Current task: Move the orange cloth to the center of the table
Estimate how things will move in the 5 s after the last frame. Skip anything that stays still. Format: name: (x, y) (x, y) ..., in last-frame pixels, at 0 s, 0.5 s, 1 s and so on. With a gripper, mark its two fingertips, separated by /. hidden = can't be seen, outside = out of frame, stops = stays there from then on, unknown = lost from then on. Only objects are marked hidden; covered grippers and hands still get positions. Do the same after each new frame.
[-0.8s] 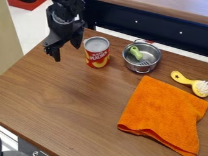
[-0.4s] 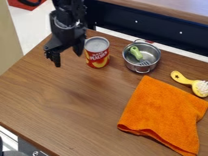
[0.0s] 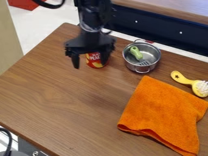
orange cloth: (164, 115) (164, 115) (164, 115) (164, 115) (152, 115) (123, 115) (103, 121) (97, 126) stops
black robot gripper: (77, 68)/(103, 65) (131, 86)/(144, 87) (163, 108)/(169, 109) (164, 114)/(168, 115) (152, 117)/(155, 118) (121, 117)/(125, 118) (99, 123)/(103, 124) (94, 131)/(98, 132) (95, 124)/(99, 125) (89, 103)/(106, 105) (85, 90)/(111, 92)

